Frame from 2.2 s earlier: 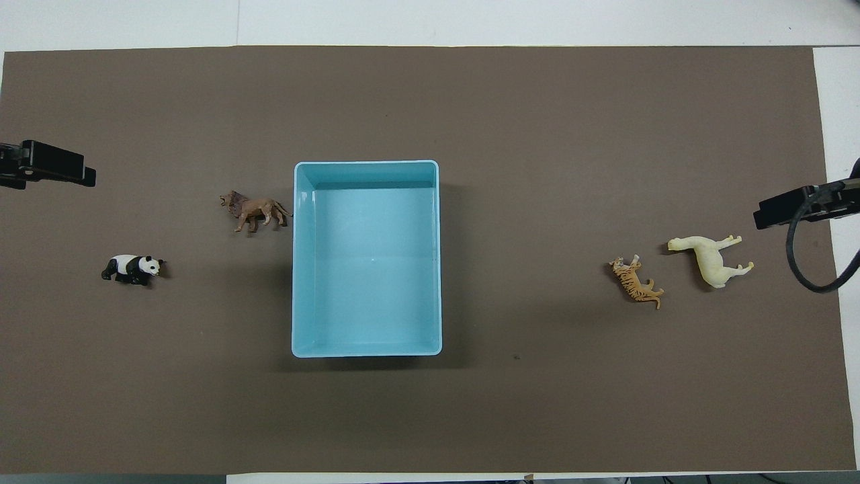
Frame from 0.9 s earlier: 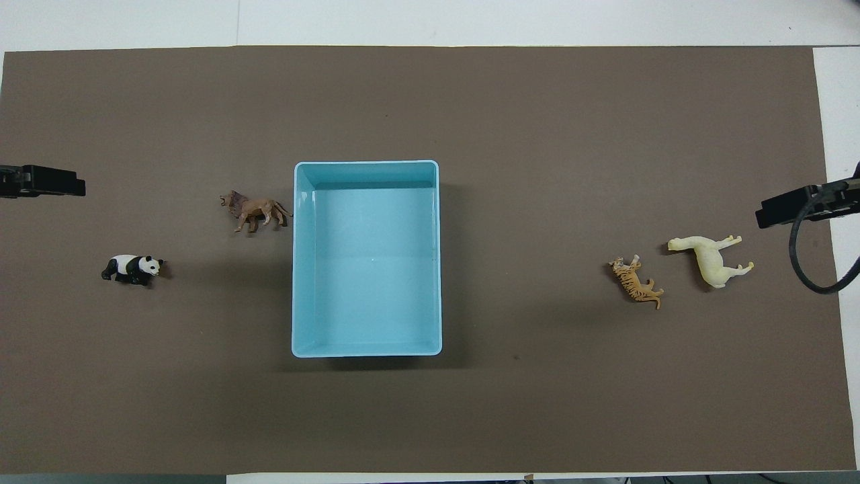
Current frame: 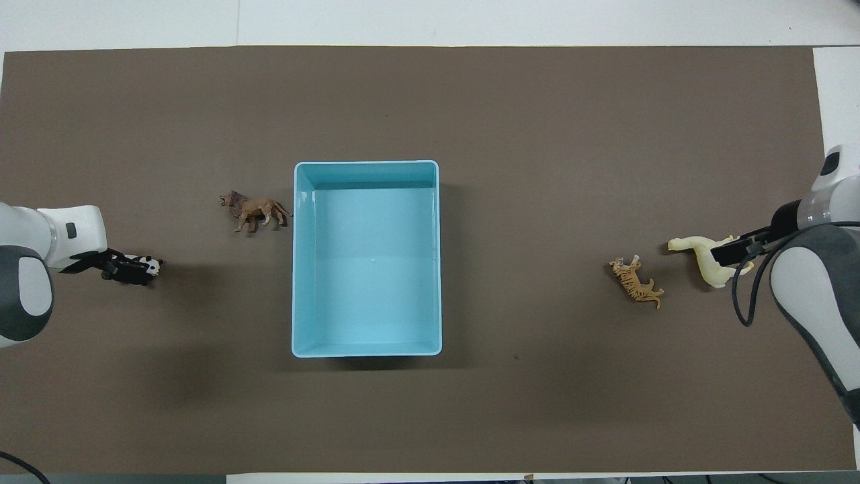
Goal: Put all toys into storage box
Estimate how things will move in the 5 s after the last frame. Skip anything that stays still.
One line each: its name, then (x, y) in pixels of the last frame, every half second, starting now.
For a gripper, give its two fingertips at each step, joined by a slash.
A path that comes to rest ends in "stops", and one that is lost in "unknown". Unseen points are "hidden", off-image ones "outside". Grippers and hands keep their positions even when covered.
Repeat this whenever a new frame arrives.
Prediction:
toy panda: (133, 269) (133, 269) (133, 269) (128, 267) (121, 258) (190, 242) (331, 252) (371, 250) (391, 241) hidden hidden
cream toy llama: (711, 259) (711, 259) (711, 259) (711, 259) (712, 259) (709, 251) (653, 238) (593, 251) (542, 264) (448, 268) (380, 266)
robot's left gripper: (140, 266)/(99, 242) (134, 276)/(96, 249) (147, 275)/(109, 249) (143, 274)/(110, 258) (118, 264)/(81, 256) (257, 245)/(216, 257) (365, 264)/(329, 283) (359, 246)/(314, 281) (282, 207)/(245, 252) (220, 184)/(203, 235) (230, 180)/(220, 228)
robot's right gripper: (767, 232)/(718, 253) (748, 243)/(703, 261) (735, 249)/(691, 262) (730, 252)/(687, 264) (718, 259)/(699, 265) (722, 236)/(699, 239) (637, 248)/(611, 245) (623, 253)/(597, 248) (541, 274)/(515, 266) (412, 297)/(386, 288) (385, 246)/(359, 237)

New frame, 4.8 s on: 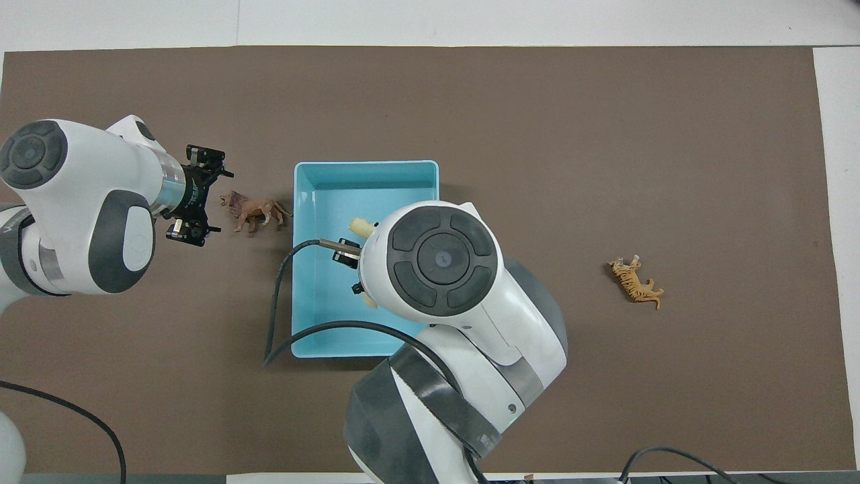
brown toy lion: (255, 211) (255, 211) (255, 211) (249, 209) (241, 206) (264, 199) (352, 237) stops
cream toy llama: (382, 265) (378, 268) (368, 289) (364, 298) stops
striped toy tiger: (636, 281) (636, 281) (636, 281) hidden hidden (636, 281) (636, 281) (636, 281) (635, 281) (633, 278) (628, 249)
robot's left gripper: (225, 174)/(215, 224) (241, 193)/(229, 238) (249, 194)/(238, 239) (254, 199)/(246, 231) (249, 195)/(245, 212) (269, 181)/(262, 201) (333, 197)/(313, 232) (316, 173)/(283, 225) (166, 179)/(102, 215) (110, 229)/(33, 237) (108, 216)/(32, 223)
robot's right gripper: (395, 266)/(370, 257) (386, 248)/(355, 238) (427, 255)/(369, 238) (518, 227)/(460, 237) (605, 245)/(559, 272) (646, 250)/(605, 279) (657, 259)/(618, 288) (660, 268)/(623, 296) (655, 277)/(629, 296) (644, 286)/(631, 295) (635, 259)/(620, 267)

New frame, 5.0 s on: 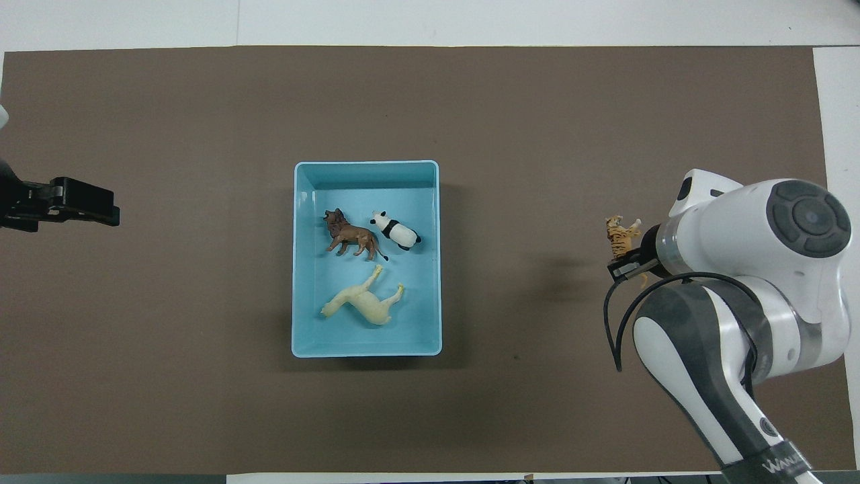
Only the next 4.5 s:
striped toy tiger: (628, 247) (467, 231) (380, 239) hidden (414, 273) stops
robot's left gripper: (109, 216)/(33, 222) (116, 206)/(40, 211) (122, 201)/(46, 206) (123, 200)/(48, 205) (121, 201)/(46, 207) (113, 204)/(36, 206) stops
robot's right gripper: (633, 256)/(617, 264) (474, 243)/(454, 242) (387, 246)/(367, 245) (428, 242)/(369, 243) (611, 172)/(546, 178) (820, 155)/(747, 157) (822, 215)/(747, 221) (805, 235)/(733, 241) (818, 230)/(745, 235) (816, 226)/(744, 231)

